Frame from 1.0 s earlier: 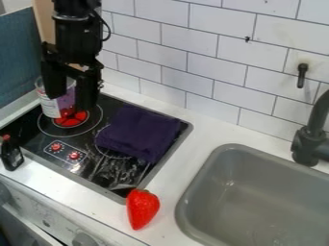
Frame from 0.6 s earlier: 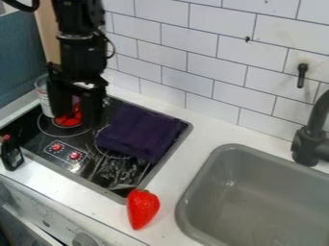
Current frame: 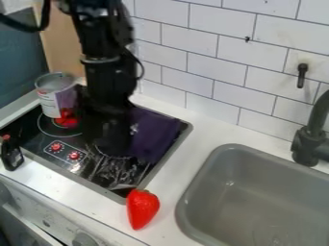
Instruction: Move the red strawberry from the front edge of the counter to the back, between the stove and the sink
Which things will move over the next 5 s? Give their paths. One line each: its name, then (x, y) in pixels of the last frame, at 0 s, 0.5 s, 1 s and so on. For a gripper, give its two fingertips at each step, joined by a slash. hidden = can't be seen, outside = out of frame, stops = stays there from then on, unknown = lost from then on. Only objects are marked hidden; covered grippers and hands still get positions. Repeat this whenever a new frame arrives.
red strawberry: (142, 208) (142, 208) (142, 208) (143, 209) (143, 209) (160, 187) (188, 149) (209, 121) (201, 128) (196, 129) (195, 129)
black robot gripper: (88, 139)/(119, 154) (106, 163)/(137, 181) (113, 187)/(144, 207) (117, 198)/(148, 219) (121, 209)/(152, 231) (139, 191)/(170, 212) (168, 154)/(198, 172) (189, 127)/(218, 142) (182, 134)/(209, 147) (177, 135)/(203, 146) (176, 135)/(204, 147)

